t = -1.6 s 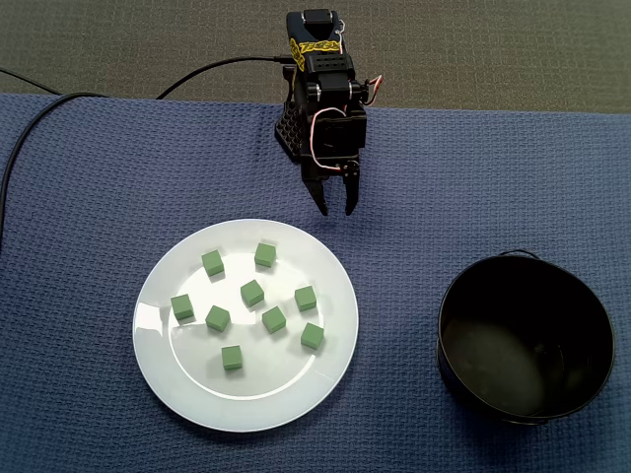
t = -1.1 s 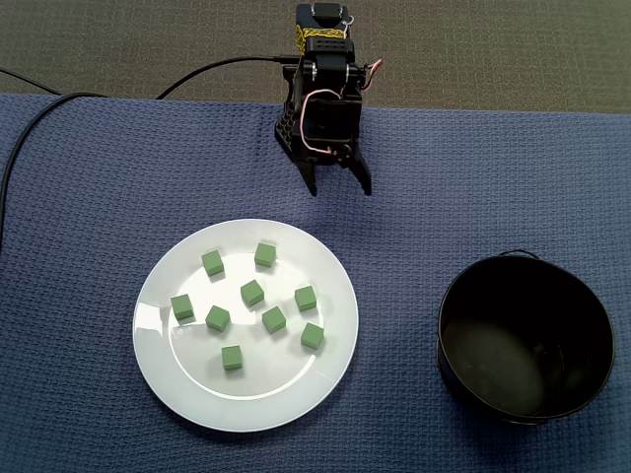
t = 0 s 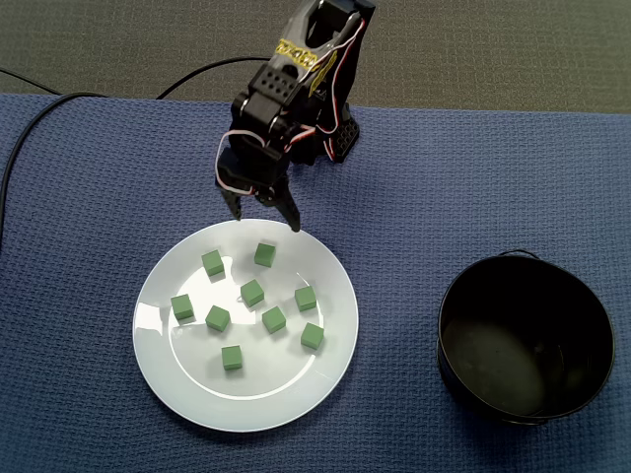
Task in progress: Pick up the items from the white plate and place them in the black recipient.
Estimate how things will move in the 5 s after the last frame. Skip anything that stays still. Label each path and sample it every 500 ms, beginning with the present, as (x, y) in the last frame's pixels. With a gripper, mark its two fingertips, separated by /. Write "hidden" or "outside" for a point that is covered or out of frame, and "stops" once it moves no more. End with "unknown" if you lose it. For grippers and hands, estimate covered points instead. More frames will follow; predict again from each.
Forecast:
green cube: (265, 254) (265, 254) (265, 254) (263, 255) (290, 253) (366, 246) (451, 292) (498, 338) (512, 360) stops
gripper: (236, 224)/(274, 241) (234, 250)/(273, 265) (240, 254)/(262, 263) (246, 260)/(258, 265) (248, 254)/(251, 256) (327, 238)/(329, 240) (466, 308)/(470, 310) (477, 315)/(514, 329) (339, 277)/(359, 316) (293, 250)/(304, 293) (285, 260)/(296, 299)

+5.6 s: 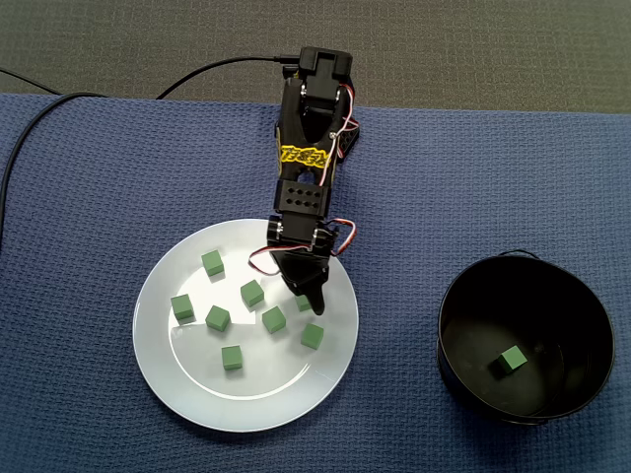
green cube: (512, 360) (512, 360) (512, 360) (515, 364) (519, 368) (523, 371) stops
green cube: (306, 298) (303, 289) (298, 265) (359, 279) (420, 293) (481, 307) stops
green cube: (313, 336) (313, 336) (313, 336) (313, 336) (313, 336) (313, 336) (313, 336) (313, 336) (312, 333) (300, 320) (377, 282)
gripper: (294, 268)/(305, 301) (293, 276)/(296, 284) (295, 252)/(296, 255) (448, 211)/(452, 212) (486, 321)/(491, 322) (434, 304)/(455, 331) (311, 291)/(279, 330) (308, 304)/(281, 344) (317, 313)/(306, 334) (314, 314)/(313, 317) (327, 256)/(328, 257)

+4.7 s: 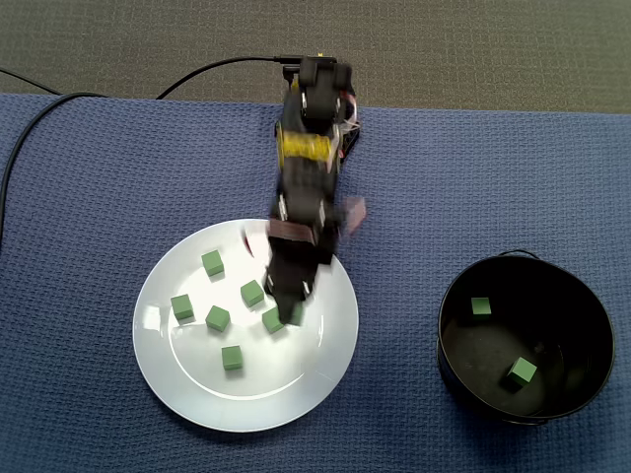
green cube: (292, 312) (434, 262) (480, 316) (501, 333) stops
green cube: (213, 262) (213, 262) (213, 262) (213, 262) (213, 262) (213, 262) (213, 262) (213, 262) (220, 249) (384, 238) (505, 301)
gripper: (296, 301)/(295, 304) (416, 270)/(420, 270) (490, 336)/(494, 335) (391, 288)/(426, 282) (220, 236)/(256, 236) (180, 262)/(217, 263) (189, 274)/(221, 274) (199, 273)/(211, 273) (201, 257)/(204, 258) (353, 247)/(357, 247) (516, 318)/(520, 318)

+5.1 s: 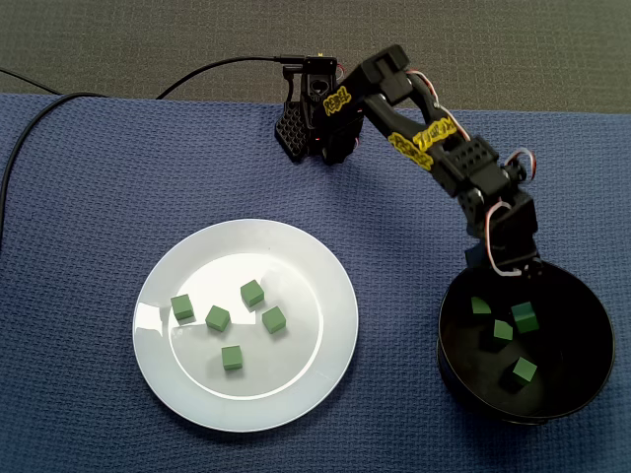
green cube: (525, 317) (551, 350) (556, 357) stops
green cube: (252, 293) (252, 293) (252, 293) (252, 293) (252, 293) (255, 292) (269, 285) (296, 268) (356, 266) (411, 285) (458, 305)
gripper: (514, 326)/(518, 325) (442, 297)/(495, 288) (262, 271)/(312, 263) (224, 290)/(273, 281) (226, 300)/(272, 292) (242, 308)/(274, 302) (248, 304)/(251, 304) (272, 279)/(276, 279) (350, 271)/(353, 272) (402, 289)/(405, 290) (444, 323)/(448, 324)

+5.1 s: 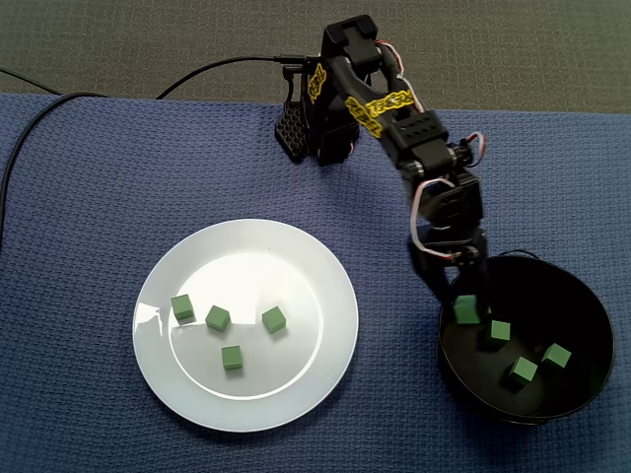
green cube: (498, 333) (520, 339) (527, 342) stops
green cube: (467, 309) (465, 337) (459, 366) stops
green cube: (274, 319) (274, 319) (274, 319) (274, 319) (274, 319) (274, 319) (260, 305) (328, 260) (470, 253) (493, 325) (498, 340)
gripper: (457, 319)/(461, 319) (466, 311)/(496, 315) (302, 279)/(318, 295) (281, 273)/(292, 308) (255, 291)/(271, 327) (264, 307)/(276, 333) (265, 308)/(266, 311) (278, 243)/(278, 244) (478, 291)/(482, 291) (447, 294)/(492, 304) (264, 241)/(262, 280)

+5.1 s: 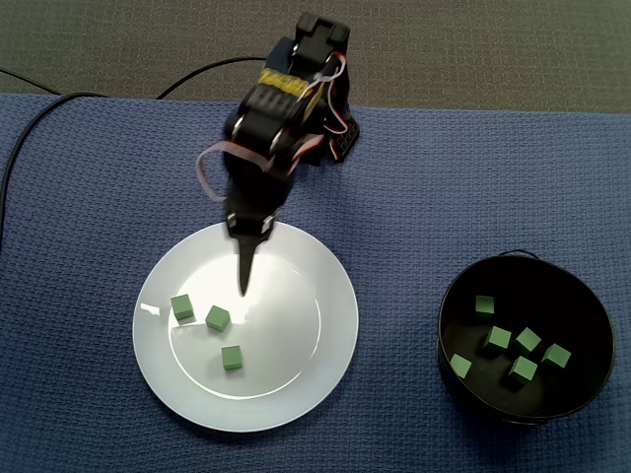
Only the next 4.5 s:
green cube: (218, 318) (218, 318) (218, 318) (218, 318) (220, 314) (238, 279) (358, 252) (501, 299) (498, 325) (498, 325)
gripper: (250, 244)/(235, 286) (247, 276)/(216, 323) (221, 288)/(200, 322) (221, 291)/(210, 311) (224, 301)/(218, 312) (213, 288)/(211, 290) (392, 233)/(395, 234) (490, 318)/(500, 319) (314, 265)/(364, 269) (161, 277)/(209, 285)

